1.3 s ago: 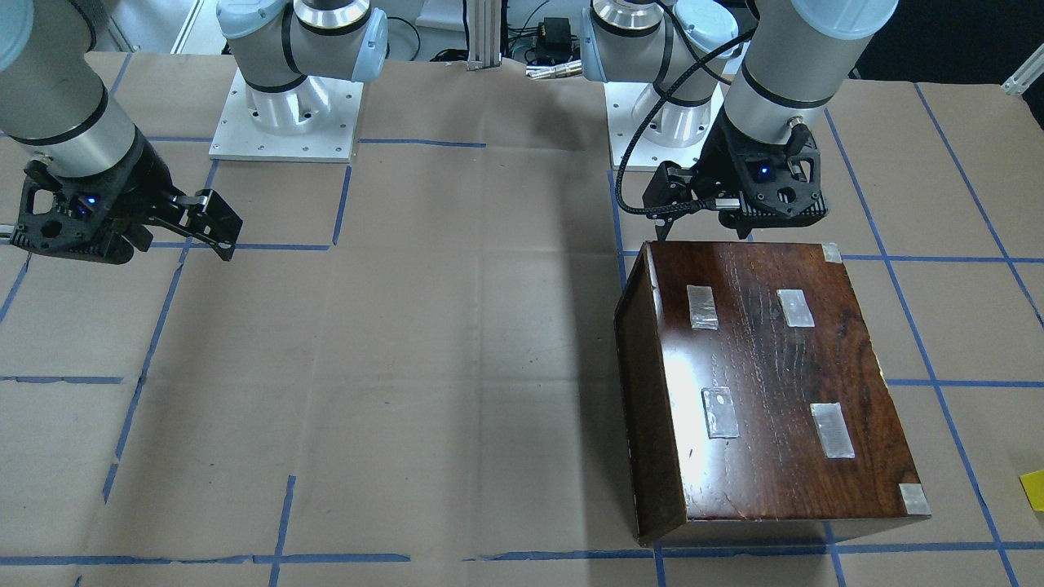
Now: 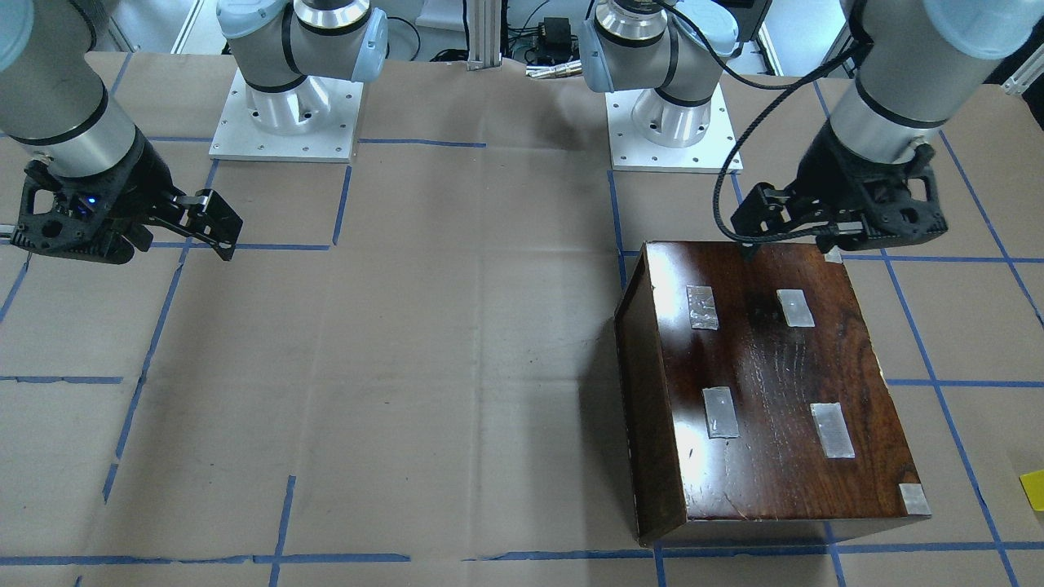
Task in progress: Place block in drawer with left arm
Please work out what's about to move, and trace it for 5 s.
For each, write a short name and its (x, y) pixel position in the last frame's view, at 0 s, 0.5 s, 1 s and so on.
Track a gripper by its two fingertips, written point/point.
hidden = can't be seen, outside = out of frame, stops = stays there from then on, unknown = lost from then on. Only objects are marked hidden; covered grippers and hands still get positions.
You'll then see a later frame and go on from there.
light wooden drawer: (780, 391) (780, 391) (780, 391) (780, 391) (780, 391) (780, 391) (780, 391) (780, 391) (783, 391) (798, 391) (818, 391)
robot's left gripper: (814, 248)/(743, 254) (925, 269)/(855, 270) (986, 310)/(915, 302) (975, 339)/(913, 327) (968, 348)/(916, 338) (940, 363)/(893, 353) (918, 378)/(871, 367) (913, 391)/(867, 381) (913, 397)/(867, 387) (926, 405)/(879, 396) (956, 407)/(907, 401)

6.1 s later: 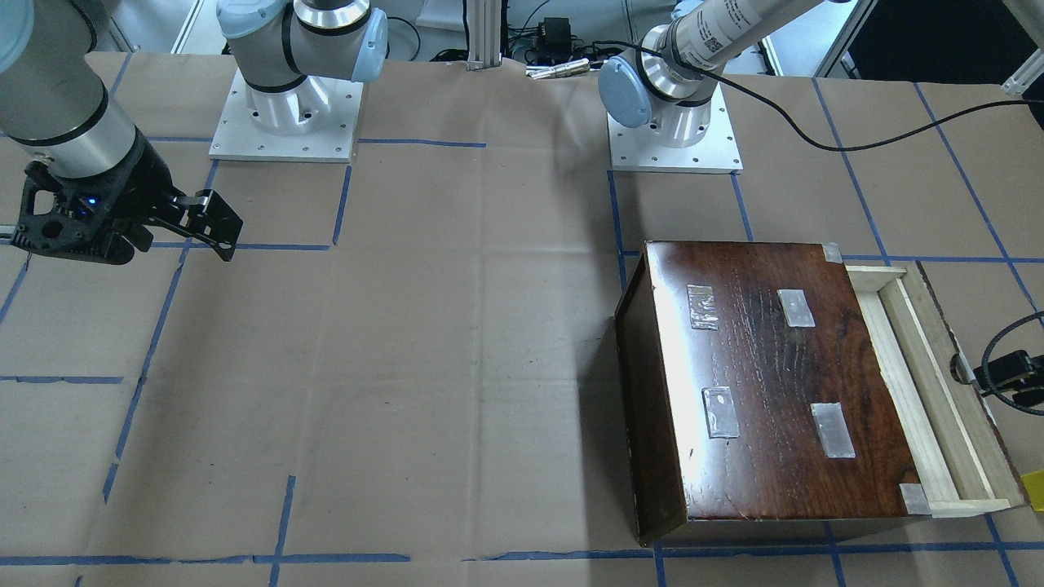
yellow block: (1039, 489) (1039, 489) (1039, 489) (1039, 489) (1039, 489) (1039, 489) (1039, 489) hidden hidden hidden (1038, 333)
robot's left gripper: (1014, 403)/(964, 398) outside/(993, 393) outside/(1024, 389) outside outside outside outside/(1042, 491) outside outside outside outside

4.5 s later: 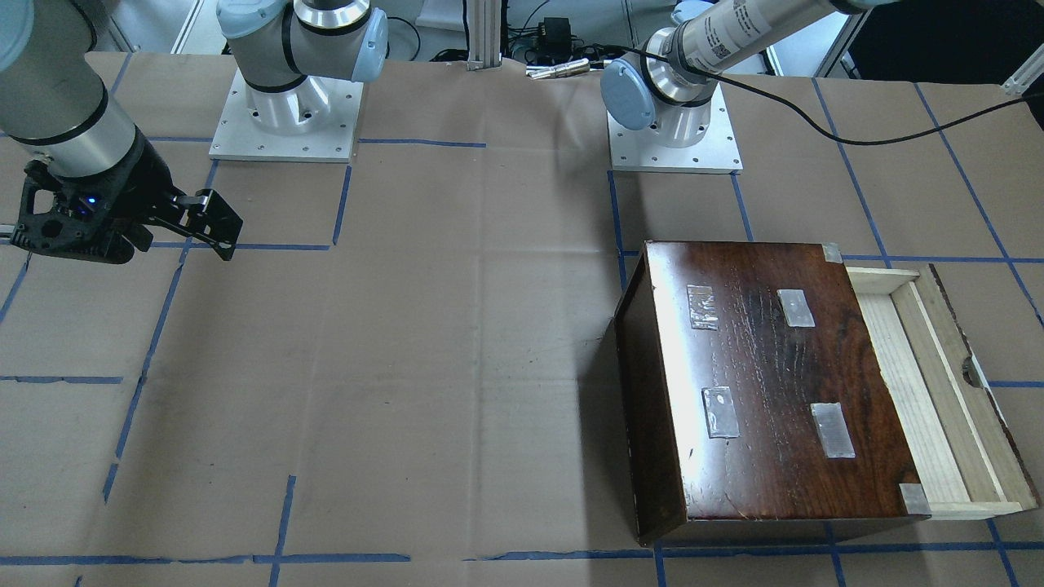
yellow block: hidden (1038, 333) (1011, 333) (946, 336) (917, 348) (907, 355) (900, 357) (893, 358) stops
robot's left gripper: outside outside (1002, 331)/(961, 331) (943, 337)/(904, 336) (924, 351)/(888, 350) (916, 358)/(881, 357) (928, 359)/(881, 358) (956, 354)/(893, 353) (969, 329)/(902, 334) (904, 317)/(836, 330) (784, 284)/(710, 292)

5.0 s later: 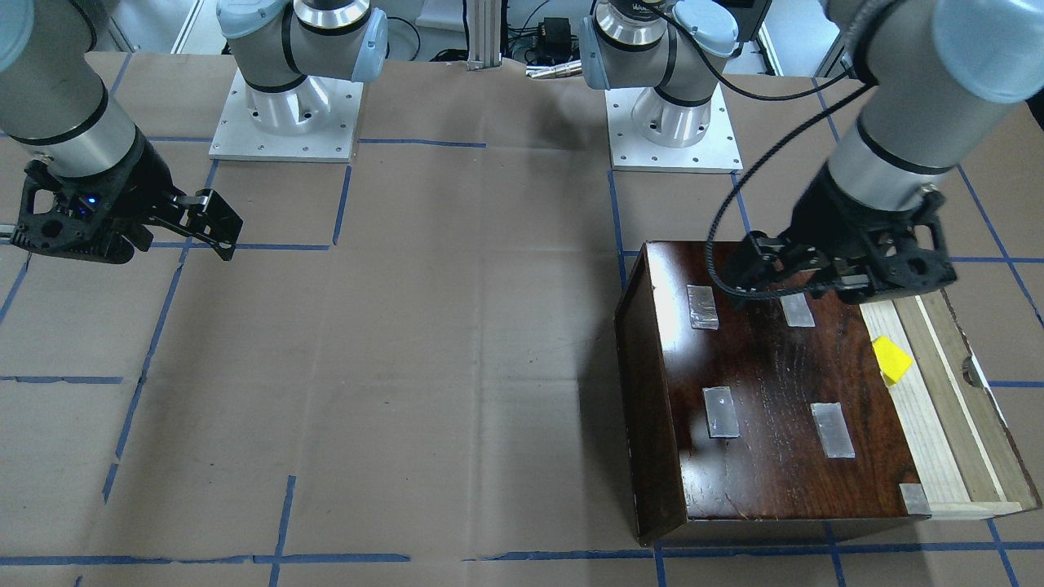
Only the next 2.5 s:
robot's left gripper: (791, 287)/(718, 296) (735, 243)/(662, 241) (740, 230)/(666, 225) (738, 231)/(664, 226) stops

